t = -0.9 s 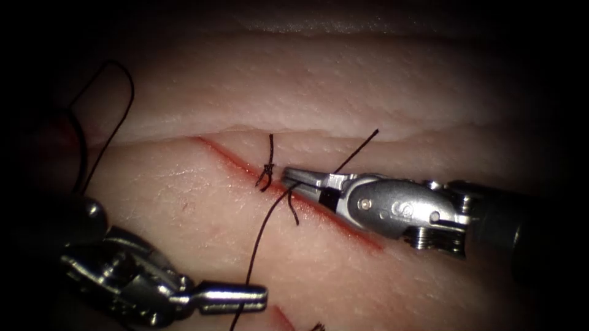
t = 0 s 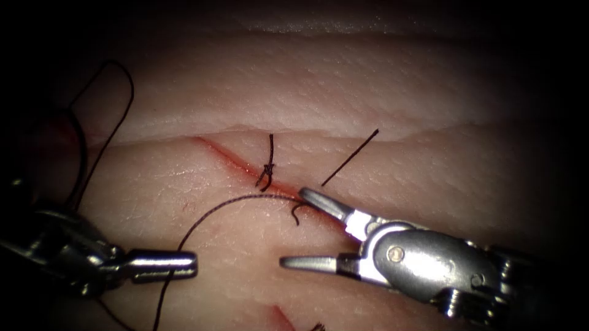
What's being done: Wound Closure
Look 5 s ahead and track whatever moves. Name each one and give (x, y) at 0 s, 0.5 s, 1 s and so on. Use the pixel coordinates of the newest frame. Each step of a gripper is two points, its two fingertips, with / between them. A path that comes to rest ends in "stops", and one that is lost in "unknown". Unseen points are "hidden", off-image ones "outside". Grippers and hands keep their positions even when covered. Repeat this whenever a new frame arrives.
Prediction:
black suture thread: (191, 211) (187, 204) (186, 201) (188, 196) (197, 203) (205, 210) (213, 215) (219, 211) (218, 208) (212, 210) (195, 204)
left gripper: (196, 258)/(196, 270) (182, 273)/(181, 285) (183, 258)/(183, 270) (207, 213)/(207, 224) (236, 227)/(235, 238) (265, 241)/(264, 252) (294, 248)/(292, 259) (324, 223)/(322, 234) (331, 203)/(330, 215) (325, 186)/(324, 198) (292, 131)/(290, 143)
right gripper: (301, 192)/(281, 263) (311, 127)/(294, 190) (233, 125)/(232, 133) (223, 181)/(219, 191) (255, 172)/(236, 192) (288, 163)/(252, 193) (322, 155)/(275, 190) (361, 153)/(318, 171) (357, 140)/(322, 150) (328, 142)/(320, 145) (304, 164)/(297, 169)

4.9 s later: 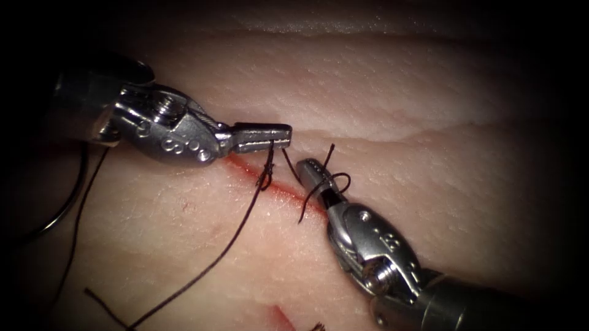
black suture thread: (198, 210) (183, 184) (167, 158) (161, 148) (163, 151) (166, 153) (166, 154) (166, 154) (166, 156) (163, 159) (162, 164)
left gripper: (292, 131)/(290, 143) outside outside outside outside outside outside (231, 1)/(231, 8) (226, 10)/(225, 21) (218, 26)/(217, 38) (211, 42)/(210, 54)
right gripper: (306, 160)/(298, 165) (298, 183)/(291, 187) (290, 205)/(284, 210) (283, 226)/(278, 232) (276, 240)/(261, 274) (285, 242)/(263, 298) (305, 240)/(284, 300) (325, 238)/(306, 303) (322, 236)/(302, 299) (332, 228)/(310, 288) (362, 217)/(334, 275)

